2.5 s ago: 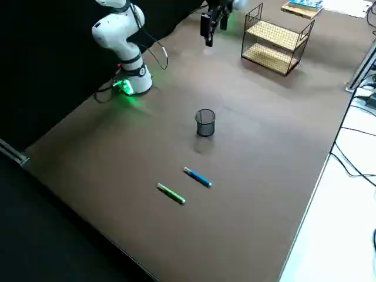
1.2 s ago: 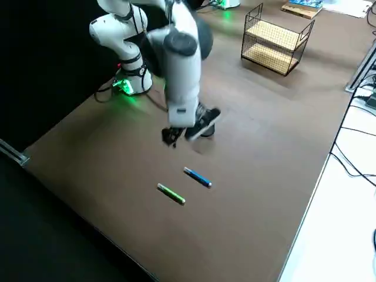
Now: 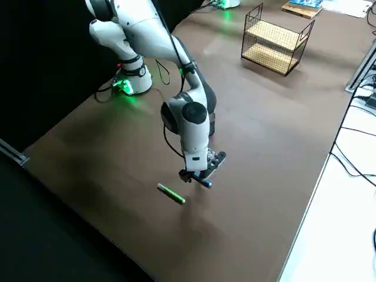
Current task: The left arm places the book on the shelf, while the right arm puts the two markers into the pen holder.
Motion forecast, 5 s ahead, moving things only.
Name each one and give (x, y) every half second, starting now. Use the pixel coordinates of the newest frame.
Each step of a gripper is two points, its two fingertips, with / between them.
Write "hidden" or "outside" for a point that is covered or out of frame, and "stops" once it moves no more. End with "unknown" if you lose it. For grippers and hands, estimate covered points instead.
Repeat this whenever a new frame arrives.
blue marker: (197, 177) (197, 177) (197, 177) (197, 177) hidden hidden hidden (216, 110) hidden hidden hidden
blue-covered book: (306, 1) (307, 1) (308, 2) (308, 2) (306, 1) (303, 1) (299, 6) (293, 14) (291, 20) (288, 25) (286, 28)
robot's left gripper: outside/(312, 1) outside/(312, 2) outside/(313, 0) outside outside outside outside (308, 5)/(307, 9) (303, 14)/(302, 17) (300, 19)/(299, 22) (300, 17)/(298, 24)
robot's right gripper: (189, 181)/(200, 170) (194, 184)/(203, 174) (199, 181)/(202, 177) (201, 178)/(204, 175) (219, 149)/(221, 146) (234, 97)/(234, 93) (223, 98)/(222, 94) (221, 109)/(218, 106) (220, 116)/(212, 107) (219, 115)/(211, 105) (204, 127)/(202, 114)

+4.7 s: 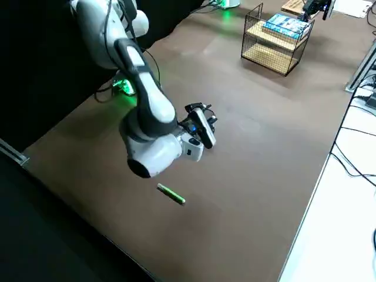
green marker: (171, 193) (171, 193) (171, 193) (171, 193) hidden hidden hidden hidden (212, 105) (207, 116) (206, 119)
robot's left gripper: (300, 18)/(299, 24) (299, 17)/(297, 25) (300, 15)/(297, 28) (301, 18)/(297, 30) (306, 13)/(302, 22) outside outside outside outside stops
robot's right gripper: (215, 119)/(209, 107) (191, 145)/(191, 132) (177, 175)/(182, 163) (173, 194)/(181, 184) (173, 199)/(180, 192) (174, 200)/(177, 197) (181, 177)/(182, 174) (215, 117)/(215, 113) (218, 102)/(215, 99) (214, 112)/(211, 109) (214, 114)/(206, 107)

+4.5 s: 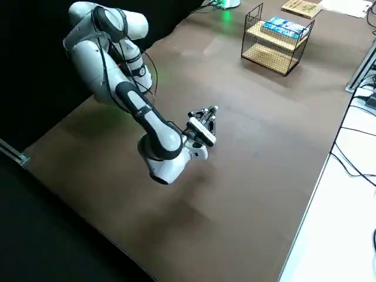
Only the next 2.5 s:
green marker: (207, 116) (206, 119) (205, 122) stops
robot's right gripper: (214, 111)/(211, 109) (214, 114)/(207, 107) (215, 107)/(210, 97) (217, 93)/(218, 81) (214, 86)/(220, 72) (216, 71)/(227, 54)

